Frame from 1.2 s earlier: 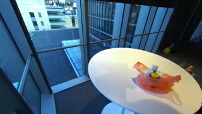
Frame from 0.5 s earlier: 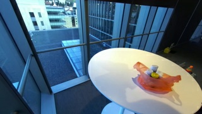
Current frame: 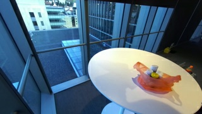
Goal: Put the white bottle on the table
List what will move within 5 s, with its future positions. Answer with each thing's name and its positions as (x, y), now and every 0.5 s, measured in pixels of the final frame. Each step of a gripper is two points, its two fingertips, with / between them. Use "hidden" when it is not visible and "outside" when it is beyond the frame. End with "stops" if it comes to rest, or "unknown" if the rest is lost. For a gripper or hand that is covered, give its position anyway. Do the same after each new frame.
white bottle: (153, 72) (153, 72) (153, 72) (153, 72) (153, 72) (153, 72) (153, 72) (153, 72) (153, 72) (153, 71) (156, 66)
gripper: outside/(201, 45) outside/(196, 48) (190, 47)/(183, 50) (181, 54)/(172, 56) (175, 59)/(166, 61) (173, 59)/(165, 62) (168, 62)/(159, 65) (161, 63)/(153, 66) (157, 66)/(151, 68) (156, 66)/(152, 68) (158, 60)/(154, 62)

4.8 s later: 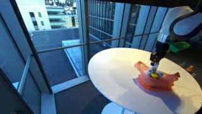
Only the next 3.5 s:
white bottle: (153, 69) (159, 61) (165, 58) (169, 63) (172, 67) (172, 70) stops
gripper: (157, 64)/(152, 65) (163, 55)/(158, 56) (171, 51)/(166, 52) (176, 57)/(170, 57) (176, 62)/(171, 63) (176, 66)/(171, 67) (177, 64)/(168, 66) (181, 63)/(172, 65)

